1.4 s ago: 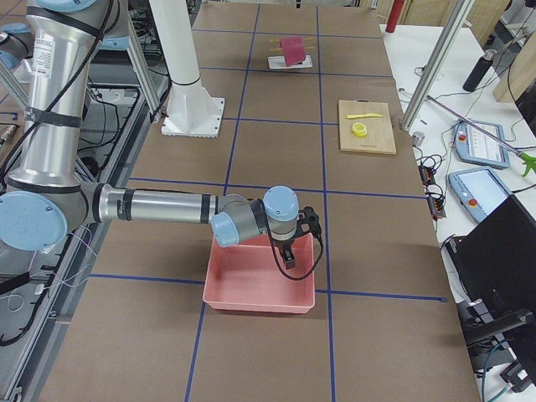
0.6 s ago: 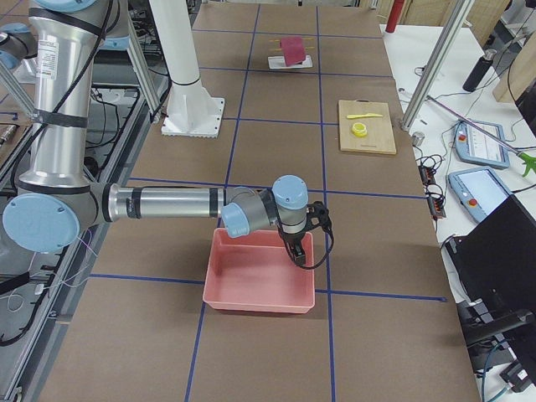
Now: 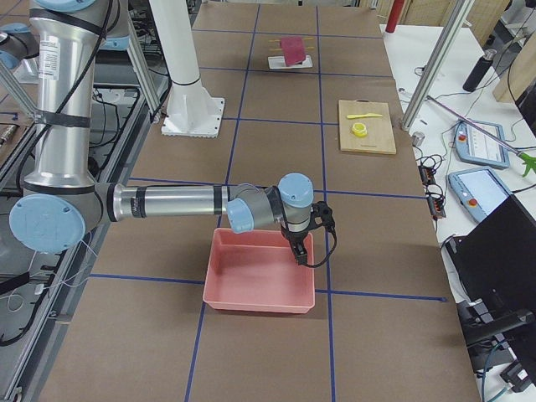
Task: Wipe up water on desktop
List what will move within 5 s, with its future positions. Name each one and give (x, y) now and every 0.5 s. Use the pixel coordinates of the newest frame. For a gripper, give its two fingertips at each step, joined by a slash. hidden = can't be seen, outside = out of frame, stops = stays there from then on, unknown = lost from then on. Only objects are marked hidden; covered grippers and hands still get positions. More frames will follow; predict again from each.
robot's left gripper: (300, 2)/(299, 8) (301, 4)/(300, 9) (301, 8)/(299, 12) (299, 13)/(300, 17) (296, 27)/(300, 31) (291, 34)/(295, 39) (290, 38)/(293, 41) (290, 39)/(293, 42) (291, 41)/(291, 41) (289, 39)/(290, 39) (300, 43)/(300, 43)
robot's right gripper: (290, 235)/(299, 260) (289, 232)/(298, 257) (285, 229)/(293, 254) (282, 227)/(290, 252) (277, 225)/(287, 250) (276, 226)/(286, 250) (276, 227)/(285, 251) (275, 228)/(285, 253) (275, 229)/(285, 254) (276, 226)/(286, 251) (279, 209)/(291, 232)

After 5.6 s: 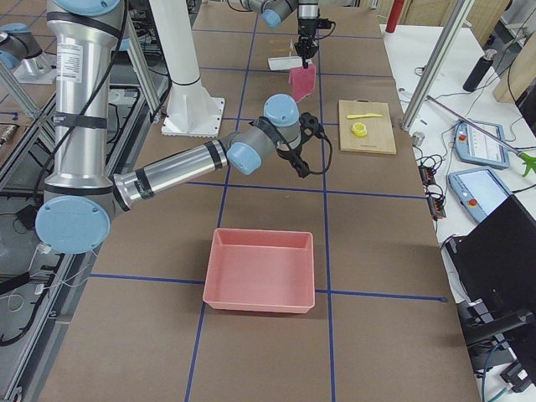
pink cloth: (302, 81) (305, 89) (307, 97) (303, 97) (299, 98) (295, 98) (293, 96) (289, 97) (282, 101) (275, 106) (271, 121)
robot's left gripper: (304, 71)/(305, 71) (310, 85)/(310, 85) (307, 85)/(308, 85) (301, 84)/(301, 84) (296, 84)/(297, 84) (295, 85)/(296, 85) (295, 84)/(296, 84) (294, 84)/(294, 84) (294, 68)/(304, 69) (308, 39)/(320, 38) (309, 21)/(315, 23)
robot's right gripper: (285, 154)/(301, 172) (285, 106)/(302, 120) (278, 92)/(293, 101) (277, 91)/(291, 99) (278, 90)/(290, 98) (278, 89)/(289, 97) (283, 92)/(285, 94) (284, 90)/(285, 91) (280, 92)/(281, 93) (270, 97)/(270, 98) (266, 115)/(266, 116)

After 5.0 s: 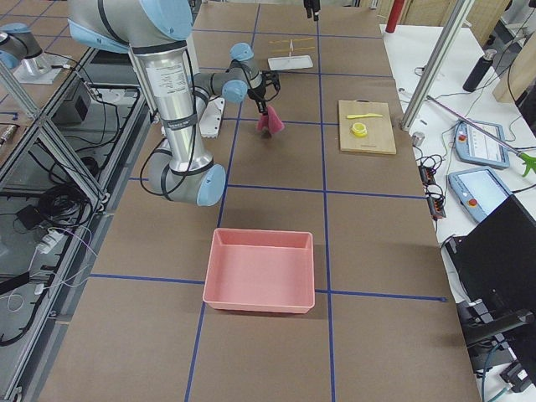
pink cloth: (271, 121) (269, 156) (266, 168) (263, 164) (260, 160) (256, 146) (257, 153) (261, 175) (266, 197) (266, 228) (264, 261)
robot's left gripper: (309, 21)/(315, 23) (308, 6)/(310, 11) (305, 2)/(306, 8) outside/(305, 5) outside/(302, 4) stops
robot's right gripper: (266, 115)/(266, 116) (265, 157)/(265, 158) (262, 146)/(262, 147) (257, 123)/(257, 124) (257, 153)/(257, 153) (251, 145)/(251, 146) (252, 127)/(252, 128) (257, 157)/(257, 158) (259, 184)/(259, 185) (260, 218)/(260, 219) (253, 233)/(261, 248)

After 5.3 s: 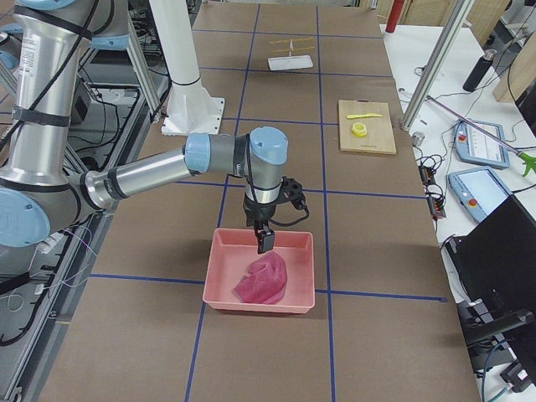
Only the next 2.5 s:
robot's right gripper: (251, 228)/(261, 252) (256, 223)/(266, 250) (260, 217)/(267, 244) (261, 220)/(268, 248) (273, 231)/(279, 259) (274, 237)/(280, 265)

